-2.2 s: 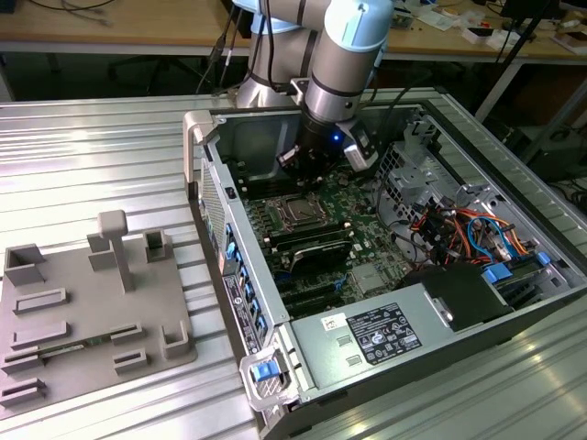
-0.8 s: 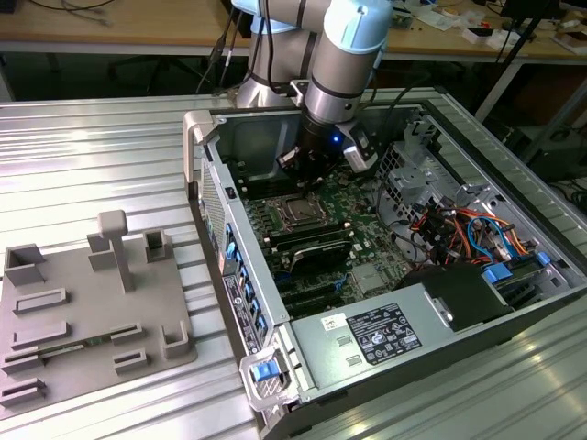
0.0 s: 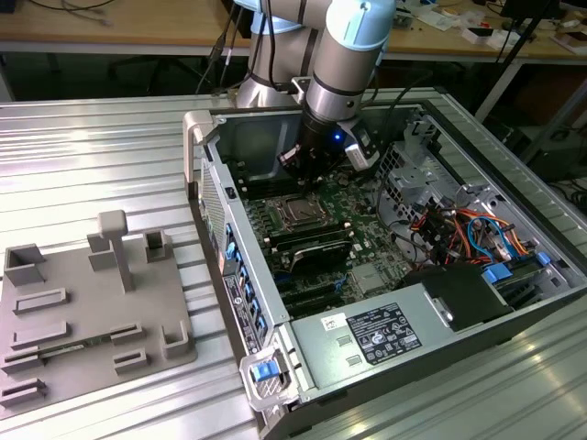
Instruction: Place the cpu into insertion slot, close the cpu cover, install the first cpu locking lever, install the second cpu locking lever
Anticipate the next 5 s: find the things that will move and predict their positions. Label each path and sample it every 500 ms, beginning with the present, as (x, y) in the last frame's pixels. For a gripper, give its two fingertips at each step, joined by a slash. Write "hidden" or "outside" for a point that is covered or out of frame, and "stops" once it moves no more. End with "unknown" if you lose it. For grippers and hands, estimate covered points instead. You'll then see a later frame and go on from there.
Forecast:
gripper: (306, 186)/(306, 187) (306, 186)/(306, 187) (307, 186)/(306, 187) (307, 185)/(307, 186) (308, 187)/(308, 187) (311, 191)/(310, 191) (314, 194)/(313, 194) (318, 193)/(318, 193) (320, 194)/(319, 194) stops

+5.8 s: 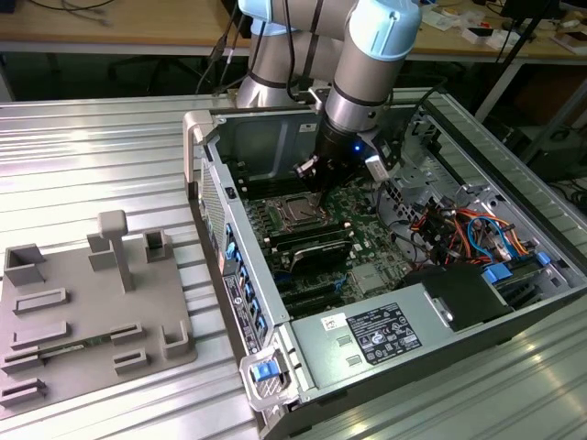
gripper: (322, 198)/(322, 198) (323, 197)/(322, 197) (325, 199)/(324, 200) (328, 205)/(327, 205) (329, 208)/(329, 208) (330, 206)/(330, 207) (331, 205)/(330, 205) (331, 205)/(330, 205) (331, 205)/(331, 205) (333, 208)/(333, 208) (333, 210)/(332, 210)

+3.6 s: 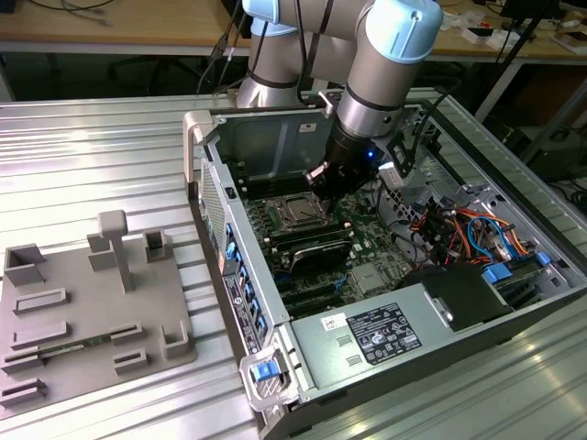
gripper: (331, 205)/(330, 205) (332, 206)/(331, 206) (333, 209)/(333, 209) (331, 210)/(331, 210) (326, 212)/(326, 212) (321, 213)/(321, 213) (318, 214)/(318, 214) (316, 215)/(315, 215) stops

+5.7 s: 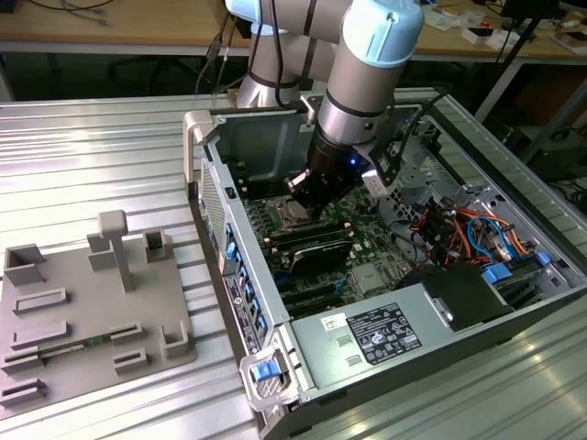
gripper: (316, 212)/(316, 212) (320, 210)/(319, 210) (322, 212)/(322, 212) (320, 207)/(319, 207) (321, 209)/(320, 209) (322, 211)/(321, 211) (321, 213)/(321, 213) (302, 221)/(301, 221) (296, 221)/(296, 221) stops

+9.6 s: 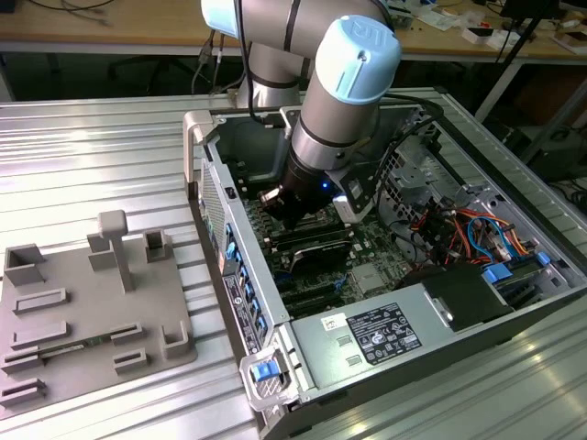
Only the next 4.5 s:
gripper: (292, 222)/(292, 222) (291, 220)/(291, 220) (291, 220)/(290, 220) (291, 218)/(291, 218) (293, 214)/(292, 214) (296, 211)/(296, 211) (303, 209)/(303, 209) (311, 206)/(311, 206) (321, 203)/(320, 203) (324, 202)/(324, 202)

